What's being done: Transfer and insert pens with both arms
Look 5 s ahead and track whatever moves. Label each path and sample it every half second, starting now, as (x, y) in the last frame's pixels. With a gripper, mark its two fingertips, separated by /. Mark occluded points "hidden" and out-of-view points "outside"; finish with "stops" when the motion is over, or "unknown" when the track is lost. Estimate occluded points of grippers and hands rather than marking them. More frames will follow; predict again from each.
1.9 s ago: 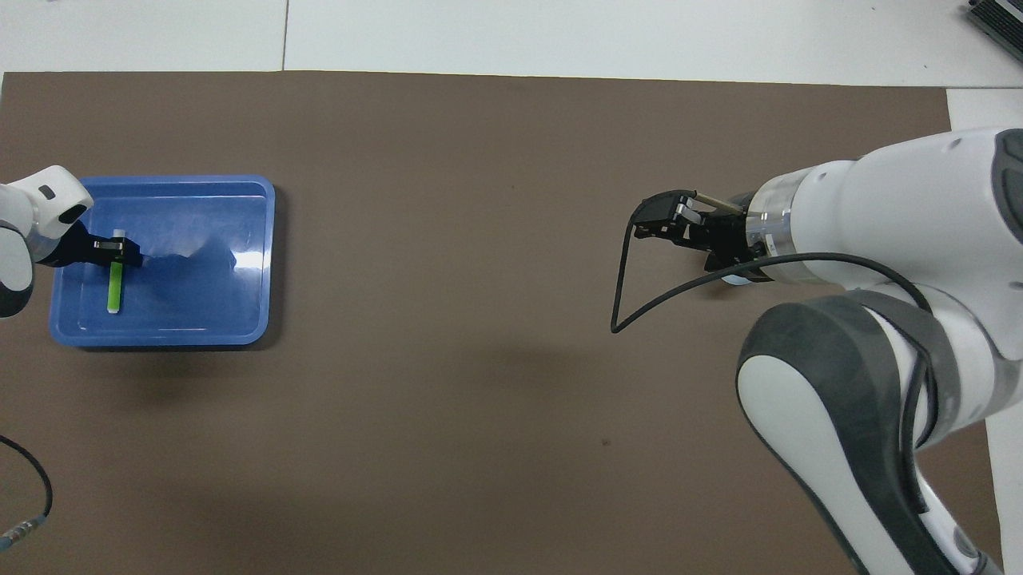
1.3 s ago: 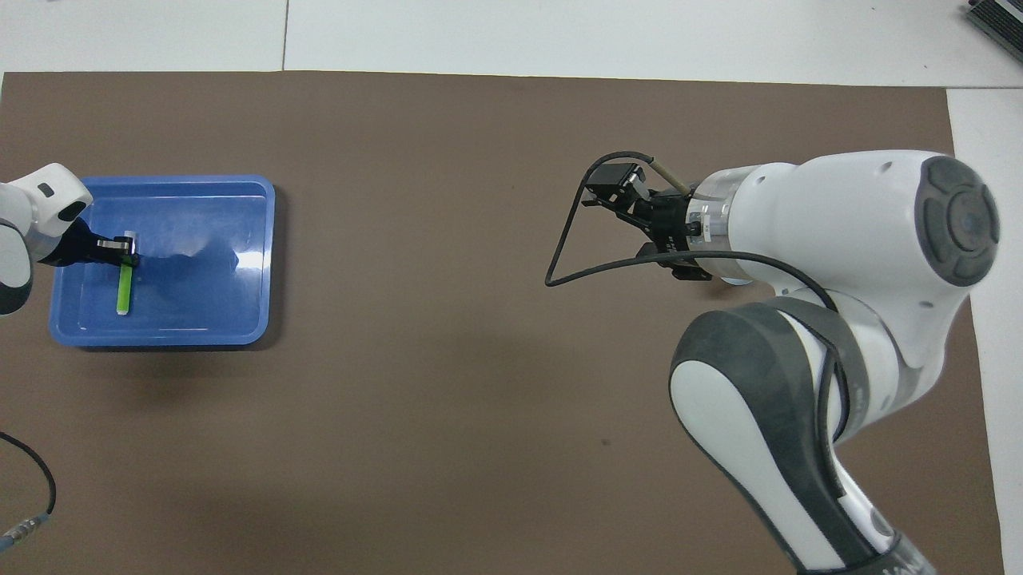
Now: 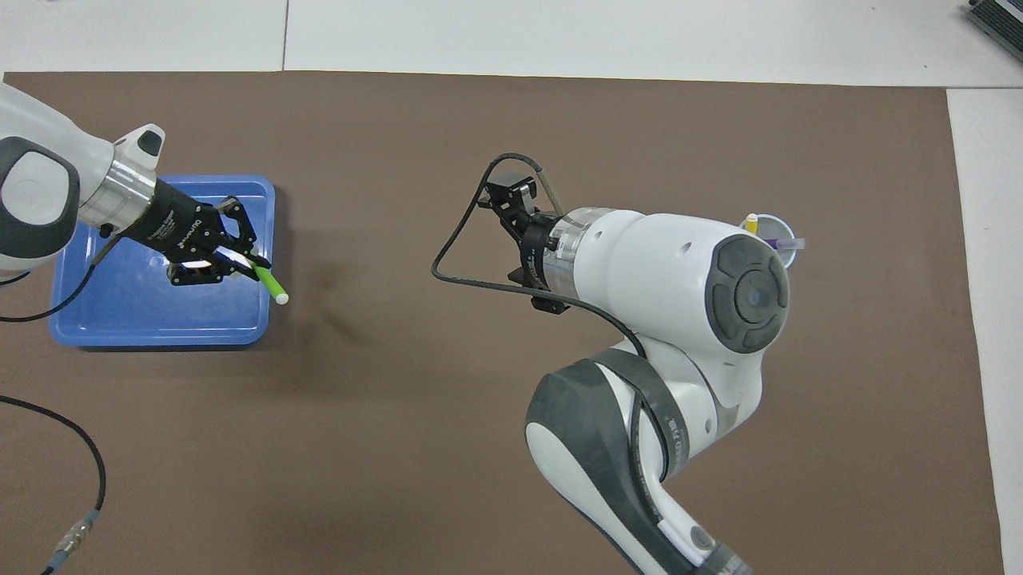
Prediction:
green pen: (261, 273) (330, 273) (367, 273) (408, 272) (427, 271) (428, 270) (440, 272) (535, 275) (698, 264) (806, 243) (791, 235)
robot's left gripper: (261, 264)/(253, 273) (347, 271)/(341, 281) (381, 268)/(377, 279) (418, 266)/(415, 278) (429, 264)/(426, 275) (430, 264)/(427, 275) (431, 250)/(421, 287) (406, 244)/(382, 304) (383, 237)/(355, 296) (335, 239)/(294, 289) (309, 249)/(249, 274)
robot's right gripper: (516, 269)/(489, 202) (484, 289)/(452, 228) (480, 294)/(446, 241) (475, 295)/(441, 247) (467, 284)/(444, 252) (457, 271)/(450, 260) (473, 275)/(464, 265) (584, 269)/(573, 263) (753, 244)/(741, 243) (824, 232)/(811, 234) (815, 213)/(803, 216)

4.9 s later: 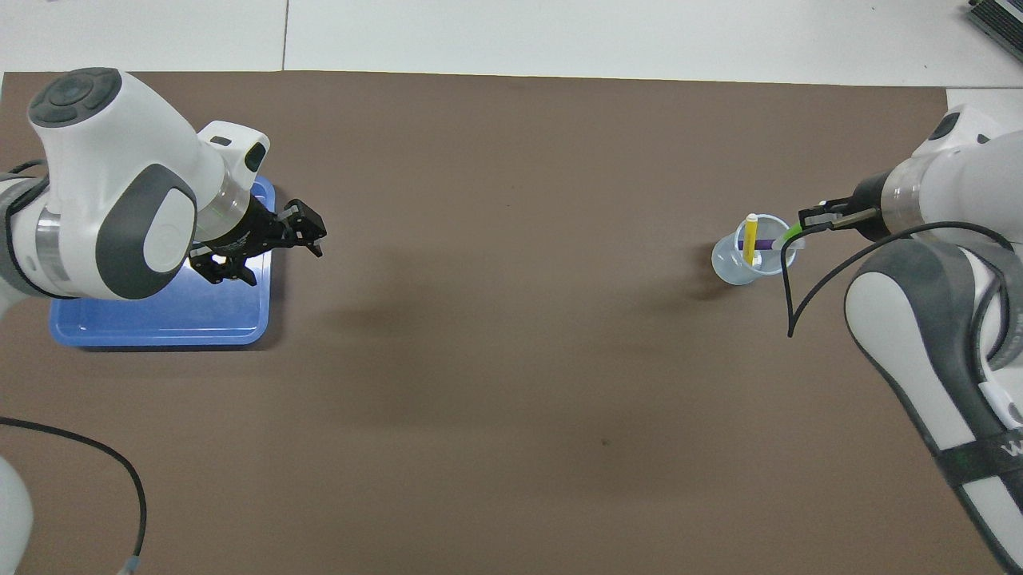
green pen: (793, 235) (776, 235) (759, 245) (749, 256) stops
robot's left gripper: (315, 250)/(256, 277) (270, 243)/(203, 254) (233, 219)/(157, 229) (128, 228)/(36, 243) (80, 254)/outside (110, 275)/(17, 280) (108, 279)/(15, 282) (109, 286)/(16, 289) stops
robot's right gripper: (816, 216)/(804, 218) (801, 213)/(789, 215) (797, 215)/(765, 221) (817, 210)/(754, 222) (825, 208)/(760, 215) (864, 217)/(794, 218) (909, 241)/(833, 240) (941, 248)/(860, 247) (944, 255)/(862, 254) (955, 249)/(871, 248) (976, 261)/(889, 259)

